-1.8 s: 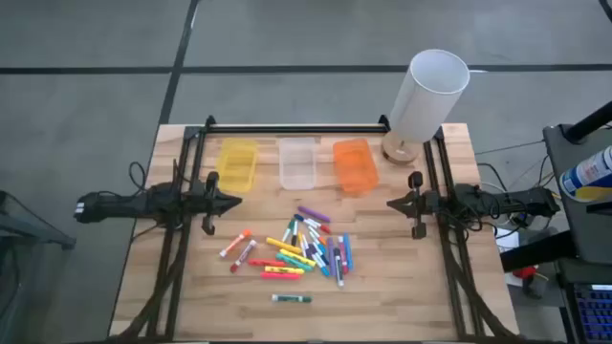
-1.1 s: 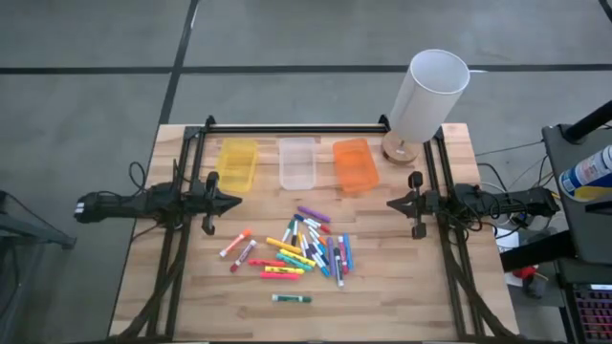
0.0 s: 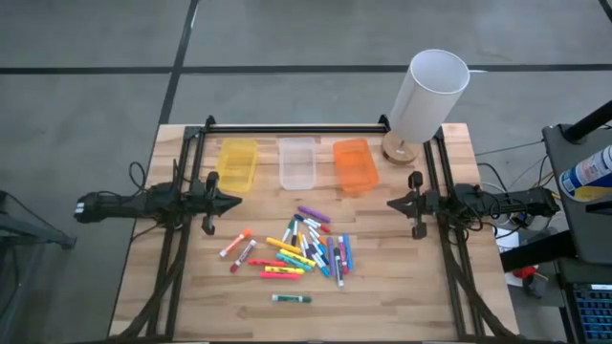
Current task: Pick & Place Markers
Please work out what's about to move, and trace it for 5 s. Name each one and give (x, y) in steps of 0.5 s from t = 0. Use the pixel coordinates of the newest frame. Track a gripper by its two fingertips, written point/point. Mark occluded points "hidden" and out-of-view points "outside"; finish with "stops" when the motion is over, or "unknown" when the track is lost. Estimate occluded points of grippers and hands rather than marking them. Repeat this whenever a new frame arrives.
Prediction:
purple marker: (314, 214) (314, 214) (314, 214) (314, 214) (314, 214) (314, 214) (315, 212) (317, 207) (323, 196) hidden hidden
robot's right gripper: (387, 204)/(387, 204) (387, 199)/(387, 199) (366, 199)/(368, 194) (329, 205)/(332, 196) (310, 211)/(312, 203) (311, 216)/(313, 209) (315, 213)/(316, 210) (315, 209)/(316, 207) (330, 189)/(332, 186) (347, 172)/(348, 170) (352, 164)/(354, 162)

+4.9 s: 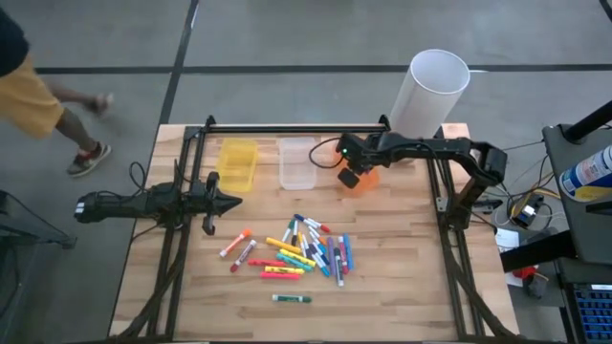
blue marker: (348, 251) (348, 251) (348, 251) (348, 251) (348, 251) (348, 251) (350, 252) (353, 252) (358, 252) (362, 238) (362, 206)
robot's right gripper: (353, 164)/(355, 162) (354, 166)/(357, 163) (352, 165)/(356, 161) (346, 179)/(351, 174) (346, 216)/(350, 212) (339, 238)/(345, 234) (340, 239)/(347, 236) (346, 238)/(351, 236) (349, 238)/(352, 236) (350, 224)/(353, 223) (350, 185)/(352, 184)

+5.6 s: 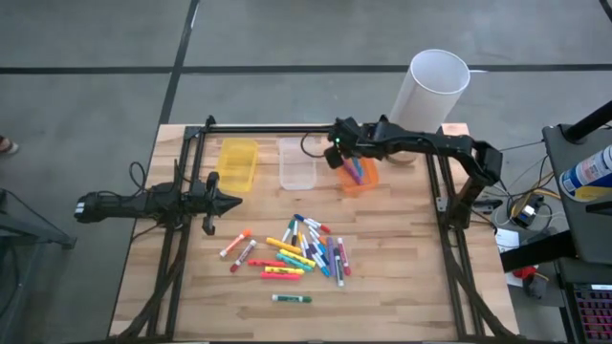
yellow highlighter: (284, 269) (284, 269) (284, 269) (284, 269) (284, 269) (284, 269) (284, 269) (284, 269) (284, 269) (284, 270) (280, 284)
pink highlighter: (280, 275) (280, 275) (280, 275) (280, 275) (280, 275) (280, 275) (280, 275) (280, 275) (280, 275) (280, 276) (276, 289)
robot's right gripper: (345, 145)/(347, 144) (347, 152)/(349, 151) (347, 154)/(349, 152) (345, 154)/(351, 151) (341, 156)/(348, 152) (322, 161)/(328, 155) (306, 184)/(309, 176) (299, 215)/(301, 207) (297, 248)/(298, 240) (302, 262)/(302, 257) (306, 268)/(306, 263)

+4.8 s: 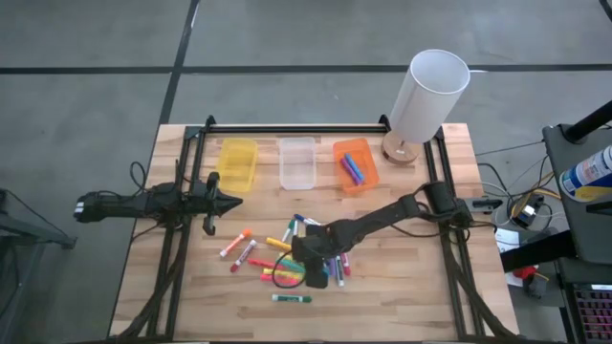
yellow marker: (298, 258) (298, 263) (298, 258) (298, 256) (296, 246) (312, 207) hidden hidden hidden hidden hidden
green dry-erase marker: (292, 298) (291, 315) (289, 331) (289, 335) stops
yellow highlighter: (283, 273) (275, 299) (274, 309) stops
pink highlighter: (279, 279) (272, 305) (268, 319) stops
coral red highlighter: (266, 264) (258, 279) (252, 292) (256, 285) (260, 275) (264, 266) (265, 264) (263, 268) (264, 269) (265, 266) (262, 270)
teal marker: (294, 266) (288, 283) (284, 295) (286, 287) (288, 279) (294, 268) (296, 258) stops
magenta dry-erase marker: (344, 256) (348, 256) (357, 254) (365, 253) (372, 250) (380, 248) (385, 247) (391, 246) (397, 245) (397, 245) (392, 245)
robot's right gripper: (305, 267)/(305, 262) (306, 266)/(306, 261) (305, 261)/(306, 257) (303, 261)/(304, 257) (302, 254)/(303, 251) (323, 211)/(324, 207) (346, 170)/(348, 168) (360, 171)/(363, 169) (359, 175)/(363, 171) (357, 174)/(361, 170) (342, 177)/(345, 173)

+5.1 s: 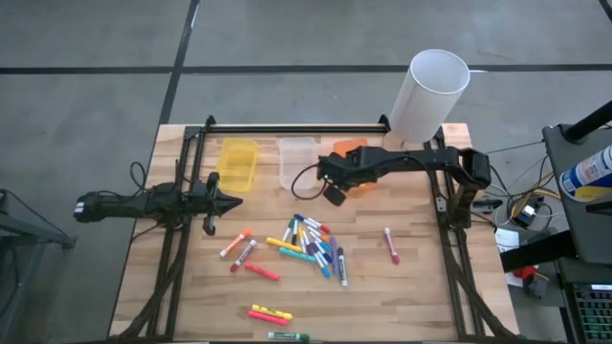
robot's left gripper: (244, 204)/(244, 204) (244, 204)/(244, 204) (244, 204)/(244, 204) (244, 204)/(244, 204) (241, 199)/(241, 199) (246, 202)/(244, 207) (265, 219)/(262, 230) (274, 270)/(270, 284) (280, 310)/(276, 325) (286, 331)/outside (285, 323)/(283, 338)
robot's right gripper: (341, 179)/(344, 175) (338, 197)/(340, 193) (348, 212)/(348, 212) (339, 226)/(339, 226) (349, 224)/(349, 224) (373, 201)/(373, 201) (379, 198)/(379, 198) stops

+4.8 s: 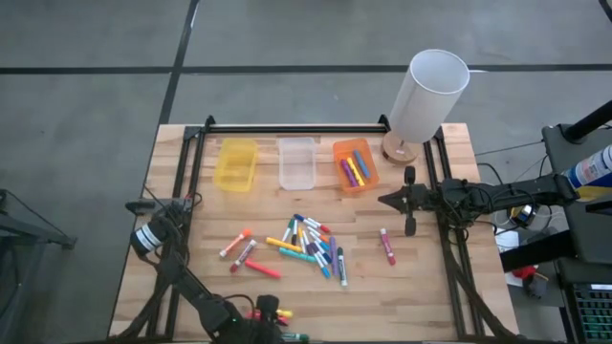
green dry-erase marker: (289, 336) (291, 324) (293, 308) (265, 239) (235, 183) (237, 163) hidden hidden (242, 168) (243, 171) (244, 174)
yellow highlighter: (273, 312) (274, 295) (275, 279) stops
pink highlighter: (268, 317) (267, 309) (266, 300) (265, 287) (265, 281) stops
robot's left gripper: (286, 326)/(283, 341) (285, 324)/(284, 331) (288, 307)/(288, 310) (257, 236)/(258, 239) (227, 181)/(230, 183) (232, 163)/(236, 165) (235, 163)/(238, 165) (235, 165)/(240, 168) (230, 157)/(238, 162) (247, 171)/(254, 178) (256, 201)/(261, 208)

